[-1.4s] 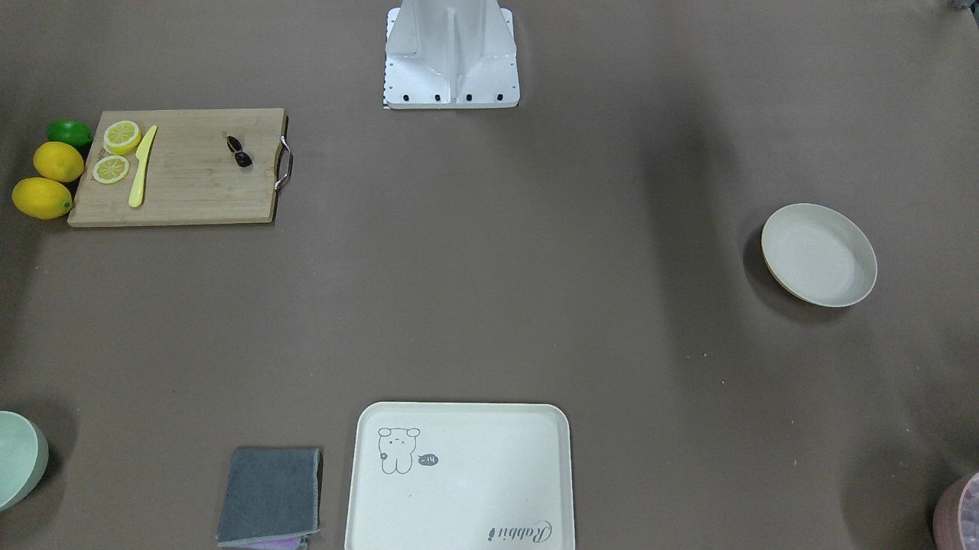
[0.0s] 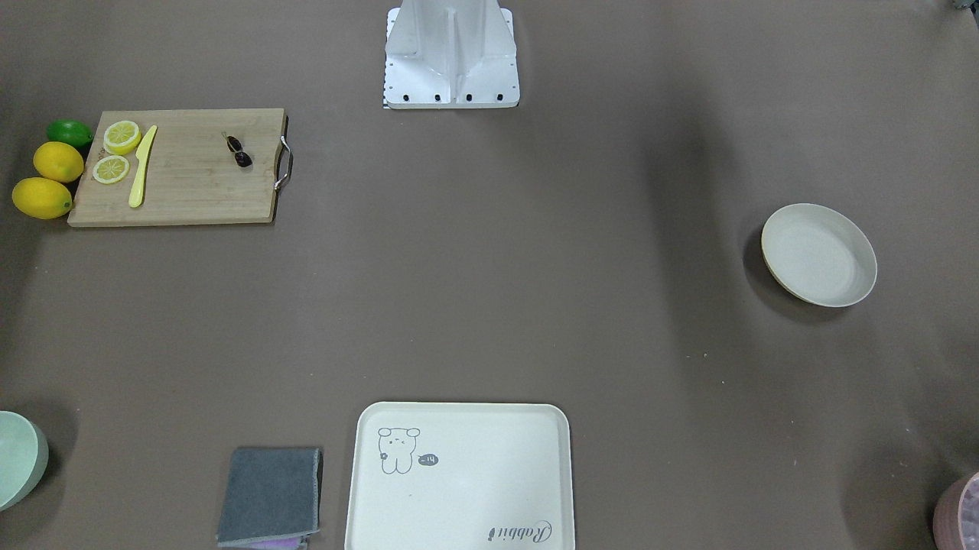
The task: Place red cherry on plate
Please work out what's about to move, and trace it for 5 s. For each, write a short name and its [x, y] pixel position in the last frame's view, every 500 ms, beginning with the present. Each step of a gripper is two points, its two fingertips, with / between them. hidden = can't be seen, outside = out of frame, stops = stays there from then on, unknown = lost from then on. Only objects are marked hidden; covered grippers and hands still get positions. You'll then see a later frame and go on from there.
round cream plate: [818, 255] [818, 255] [818, 255] [818, 255] [818, 255] [818, 255] [818, 255] [818, 259] [818, 270] [818, 282] [772, 299]
robot's left gripper: outside outside outside outside [972, 245]/[912, 236] [928, 277]/[877, 266] [907, 276]/[860, 265] [887, 272]/[850, 263] [865, 270]/[853, 266] [866, 272]/[863, 272] [859, 314]/[857, 314]

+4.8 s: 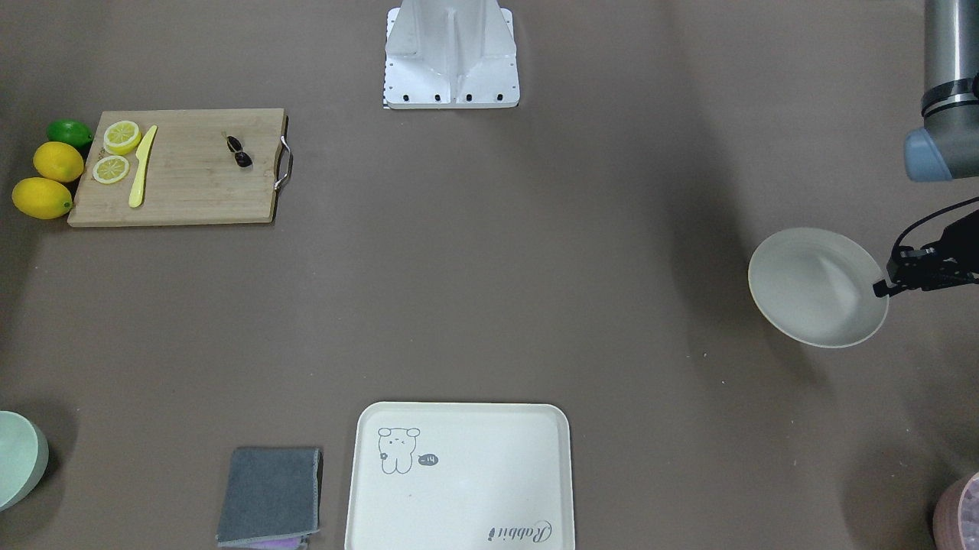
round cream plate: [818, 287] [725, 311] [551, 292] [468, 265] [453, 250] stops
robot's left gripper: [876, 294]/[873, 293] [773, 314]/[771, 314] [568, 273]/[566, 274] [512, 247]/[510, 248] [511, 242]/[509, 242] [517, 242]/[510, 242] [559, 253]/[521, 252] [602, 275]/[551, 271] [626, 286]/[574, 280] stops
robot's right gripper: outside outside outside outside outside outside [119, 205]/[68, 203] [207, 168]/[157, 177] [261, 145]/[214, 159] [254, 146]/[213, 156] [232, 147]/[224, 148]

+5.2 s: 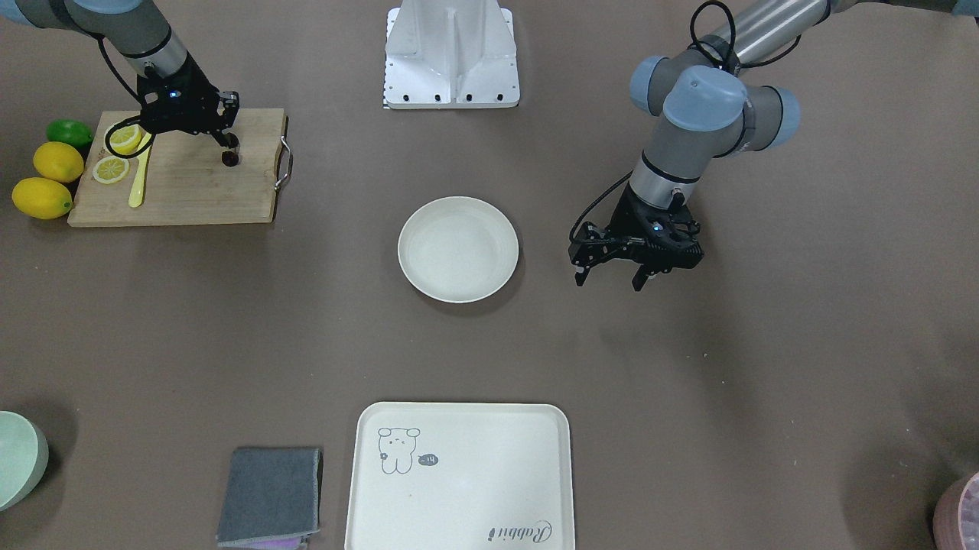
dark red cherry pair: [229, 150] [275, 171] [321, 193] [368, 214] [423, 232] [458, 241] stops
robot's left gripper: [632, 288]/[580, 283] [637, 289]/[585, 284] [694, 303]/[639, 295] [802, 310]/[744, 300] [872, 316]/[811, 305] [884, 315]/[823, 305] [901, 303]/[841, 294] [968, 281]/[906, 270] outside outside outside
robot's right gripper: [229, 146]/[227, 146] [230, 139]/[228, 139] [292, 168]/[290, 169] [389, 225]/[388, 226] [443, 248]/[441, 249] [462, 234]/[452, 236] [441, 245]/[393, 250] [216, 245]/[149, 255] outside outside outside

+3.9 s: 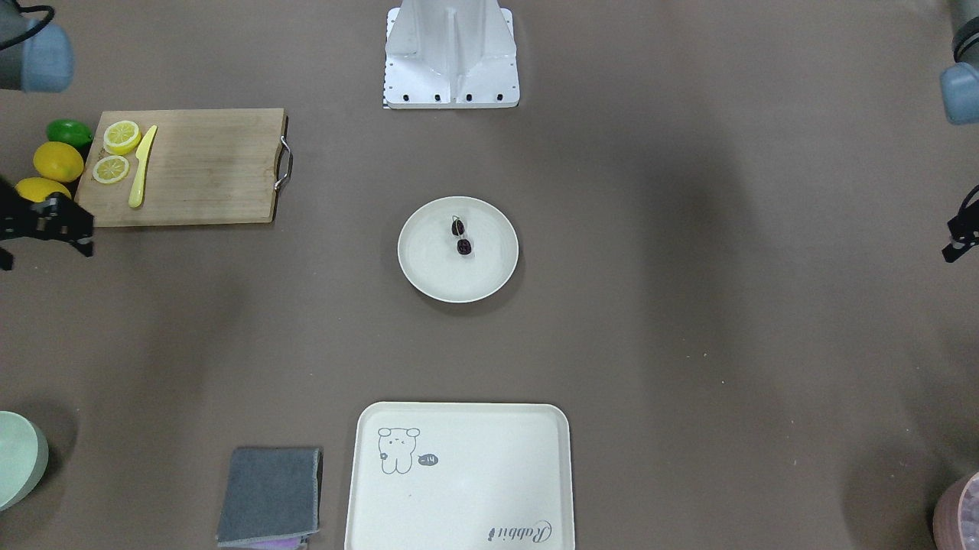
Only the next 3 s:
robot's right gripper: [12, 252]/outside outside outside outside stops

